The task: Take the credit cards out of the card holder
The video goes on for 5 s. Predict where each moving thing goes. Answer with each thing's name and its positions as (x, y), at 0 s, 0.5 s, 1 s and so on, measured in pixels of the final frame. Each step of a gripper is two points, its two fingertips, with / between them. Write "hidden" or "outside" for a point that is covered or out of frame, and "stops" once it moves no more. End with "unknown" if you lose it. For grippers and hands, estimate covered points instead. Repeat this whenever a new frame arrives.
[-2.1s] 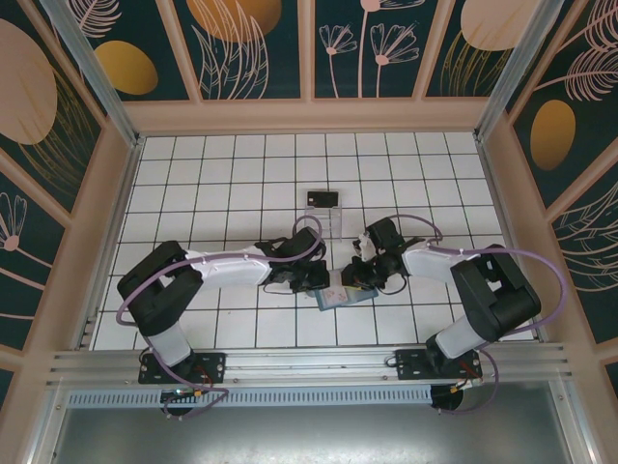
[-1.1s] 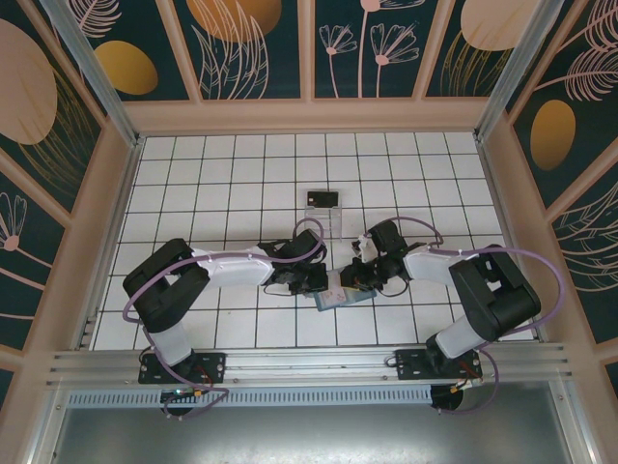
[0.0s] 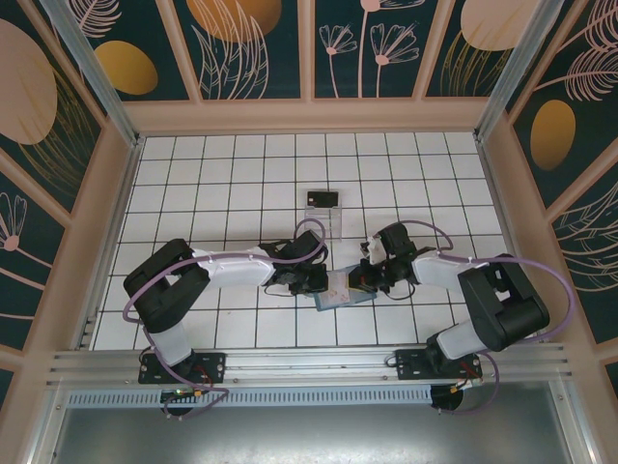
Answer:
blue card holder: (345, 287) (345, 288) (335, 290) (324, 291) (317, 291) stops
pink credit card: (337, 288) (336, 288) (331, 289) (325, 290) (329, 269) (339, 233) (333, 216) (327, 204) (324, 205) (322, 207) (322, 210)
robot's left gripper: (321, 287)/(324, 287) (321, 287)/(323, 287) (319, 288)/(322, 287) (299, 285)/(302, 285) (295, 286)/(297, 286) (288, 284)/(292, 284) (286, 273)/(289, 273) (275, 266)/(280, 265) stops
robot's right gripper: (347, 286)/(348, 286) (341, 285)/(346, 287) (343, 288)/(343, 288) (328, 292)/(328, 292) (345, 282)/(346, 282) (345, 234)/(345, 234) (341, 207)/(341, 206) (333, 203)/(333, 203) (325, 204)/(325, 204) stops

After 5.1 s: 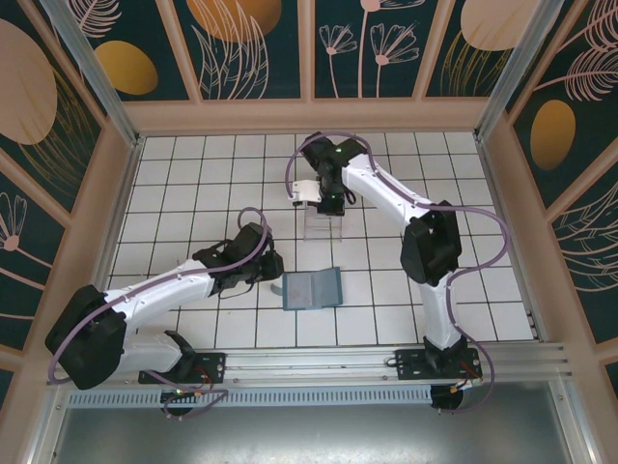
robot's left gripper: (274, 266)/(280, 265) (275, 266)/(280, 265) (274, 266)/(280, 265) (271, 264)/(277, 263) (269, 262)/(276, 261) (269, 261)/(276, 260) (266, 258)/(272, 257) (252, 249)/(258, 247) stops
robot's right gripper: (327, 209)/(327, 209) (327, 224)/(327, 224) (324, 226)/(324, 219) (322, 220)/(322, 210) (322, 230)/(321, 216) (323, 215)/(323, 201) (319, 207)/(324, 193) (307, 236)/(312, 234) (294, 271)/(302, 270) (291, 286)/(299, 285) (291, 290)/(304, 287)

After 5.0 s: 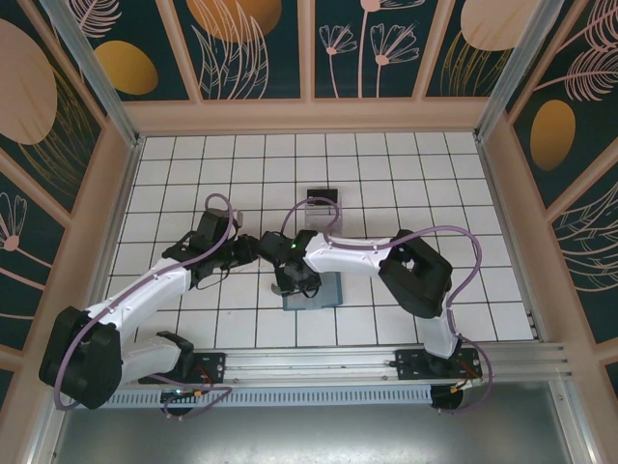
robot's left gripper: (252, 250)/(258, 248) (253, 250)/(259, 248) (271, 260)/(275, 259) (290, 285)/(292, 284) (294, 290)/(297, 290) (318, 289)/(320, 288) (318, 283)/(321, 283) (285, 280)/(288, 279) (281, 287)/(284, 286) stops
robot's right gripper: (291, 290)/(304, 287) (298, 289)/(300, 288) (298, 285)/(300, 285) (300, 287)/(303, 287) (300, 283)/(309, 283) (321, 270)/(332, 271) (324, 268)/(334, 270) (305, 279)/(311, 280) (300, 284)/(305, 285) (302, 286)/(307, 287) (303, 289)/(308, 290)

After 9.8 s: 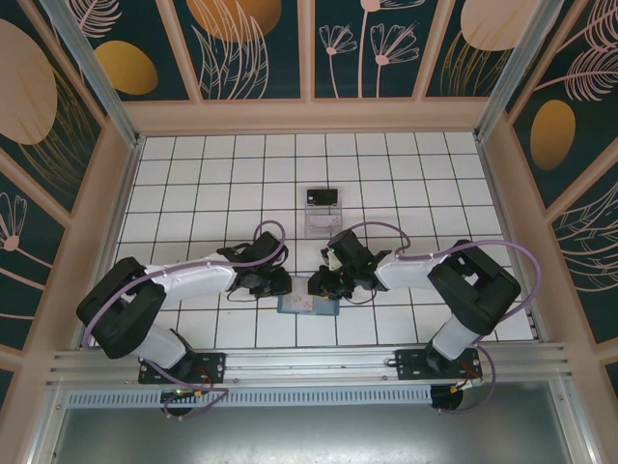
pink credit card: (301, 294) (300, 294) (310, 283) (322, 270) (332, 248) (334, 227) (327, 214) (326, 218) (326, 226) stops
robot's left gripper: (280, 290)/(288, 289) (281, 290)/(287, 289) (282, 289)/(287, 289) (282, 289)/(287, 288) (283, 283)/(290, 282) (277, 270)/(285, 268) (270, 268)/(278, 266) (268, 268)/(276, 266) (267, 268)/(275, 266) (264, 265)/(272, 263) (256, 260)/(263, 257)
robot's right gripper: (309, 292)/(314, 294) (307, 292)/(311, 294) (312, 290)/(312, 290) (327, 284)/(328, 284) (338, 247)/(338, 247) (336, 226)/(336, 226) (327, 212)/(327, 212) (330, 219)/(330, 218) (329, 221)/(329, 214) (324, 202)/(327, 195) (313, 248)/(316, 248)

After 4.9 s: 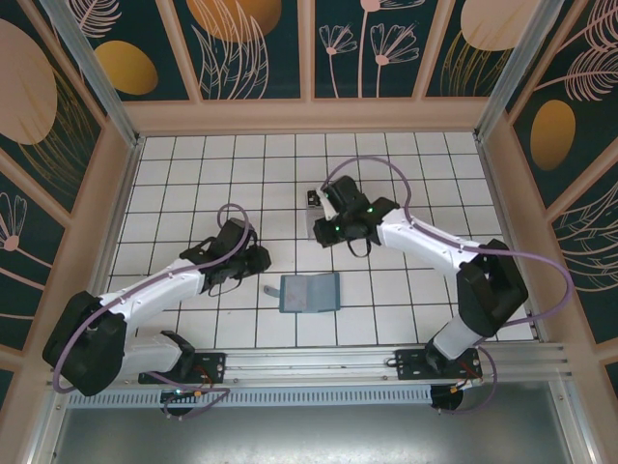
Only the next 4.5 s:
blue card holder: (310, 293) (310, 293) (310, 293) (310, 293) (313, 293) (315, 293) (323, 292) stops
robot's left gripper: (258, 262)/(266, 259) (245, 255)/(253, 252) (244, 256)/(252, 253) (246, 256)/(253, 253) (248, 257)/(256, 254) (248, 256)/(256, 253) (249, 256)/(256, 253) (250, 254)/(258, 251) (252, 250)/(259, 247) (276, 257)/(283, 255)
robot's right gripper: (319, 234)/(322, 233) (292, 285)/(296, 284) (283, 294)/(289, 294) (284, 294)/(293, 294) (294, 293)/(307, 292) (297, 295)/(314, 291) (306, 294)/(324, 288) (313, 292)/(331, 286) (327, 289)/(345, 283) (348, 289)/(367, 286)

